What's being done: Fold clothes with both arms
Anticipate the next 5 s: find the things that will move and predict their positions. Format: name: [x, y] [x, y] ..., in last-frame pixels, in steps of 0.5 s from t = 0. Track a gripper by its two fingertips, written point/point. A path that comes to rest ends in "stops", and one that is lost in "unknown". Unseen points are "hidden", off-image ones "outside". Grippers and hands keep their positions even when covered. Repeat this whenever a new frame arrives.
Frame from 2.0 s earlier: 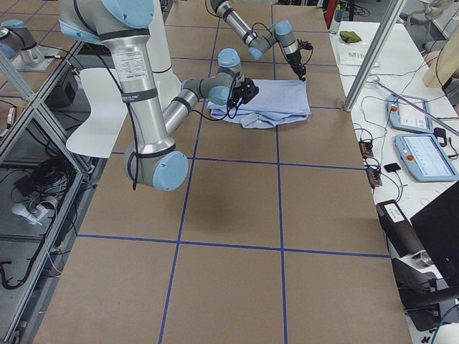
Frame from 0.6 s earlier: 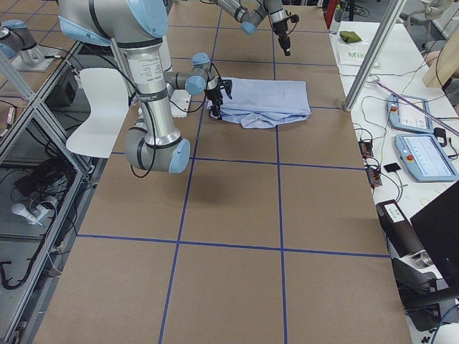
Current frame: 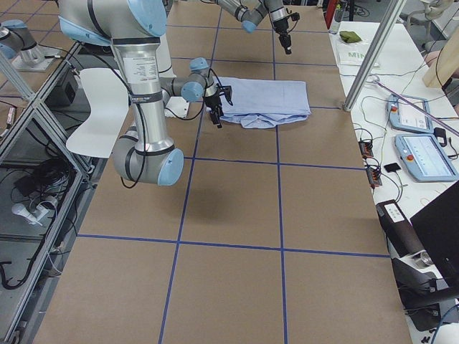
robot's left gripper: [288, 54]/[290, 55] [289, 52]/[290, 53] [288, 41]/[289, 42] [288, 39]/[289, 39] stops
robot's right gripper: [223, 116]/[221, 127] [236, 106]/[234, 117] [242, 109]/[241, 120] [245, 117]/[245, 128] [242, 117]/[241, 129] [239, 109]/[232, 121] [227, 102]/[215, 113] [220, 104]/[207, 114] [220, 107]/[207, 116] stops

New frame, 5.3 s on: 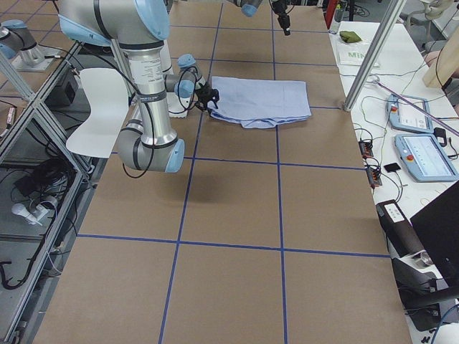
light blue shirt: [261, 102] [261, 102] [261, 102] [261, 102] [261, 102] [260, 102] [260, 102] [260, 102] [260, 102] [258, 102] [252, 101]
robot's left gripper: [287, 36]/[289, 36] [287, 35]/[289, 35] [286, 35]/[288, 35] [281, 39]/[283, 39] [249, 59]/[252, 58] [224, 74]/[228, 75] [214, 80]/[218, 81] [211, 81]/[214, 82] [213, 81]/[214, 81] [213, 76]/[213, 76] [211, 65]/[211, 65]
robot's right gripper: [217, 109]/[210, 113] [214, 111]/[213, 112] [213, 111]/[213, 111] [214, 108]/[214, 108] [214, 108]/[213, 108] [213, 108]/[213, 108] [213, 107]/[213, 107] [213, 106]/[213, 107] [213, 106]/[213, 106] [213, 105]/[213, 105] [208, 95]/[208, 95]

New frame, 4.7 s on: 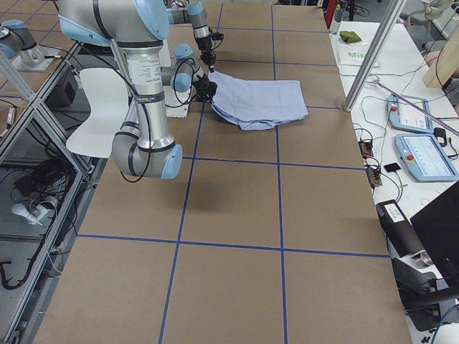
light blue shirt: [257, 102] [249, 101] [243, 101] [247, 102] [250, 104] [254, 105] [257, 104] stops
robot's left gripper: [213, 73]/[213, 73] [209, 59]/[209, 59] [217, 51]/[217, 51] [240, 58]/[240, 58] [257, 64]/[257, 64] [268, 72]/[268, 72] [281, 78]/[281, 78] [284, 70]/[291, 71] [284, 48]/[288, 51] [286, 10]/[283, 16] outside
robot's right gripper: [213, 103]/[212, 103] [205, 89]/[205, 89] [217, 81]/[217, 81] [241, 89]/[241, 89] [255, 96]/[254, 96] [264, 103]/[264, 103] [282, 114]/[280, 116] [297, 109]/[287, 119] [301, 124]/[292, 138] [297, 145]/[295, 162] [273, 167]/[275, 187]

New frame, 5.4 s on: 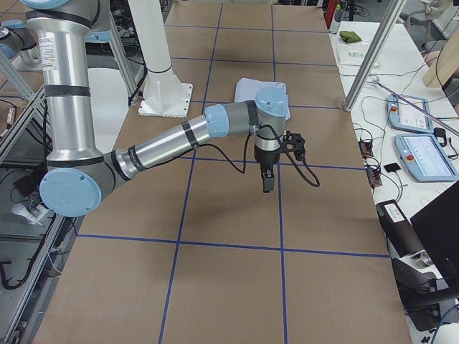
robot's right gripper: [263, 170]/[266, 192] [258, 190]/[260, 212] [253, 208]/[254, 231] [248, 216]/[248, 240] [249, 214]/[249, 238] [245, 213]/[244, 237] [244, 213]/[244, 237] [246, 215]/[246, 239] [246, 220]/[248, 244] stops

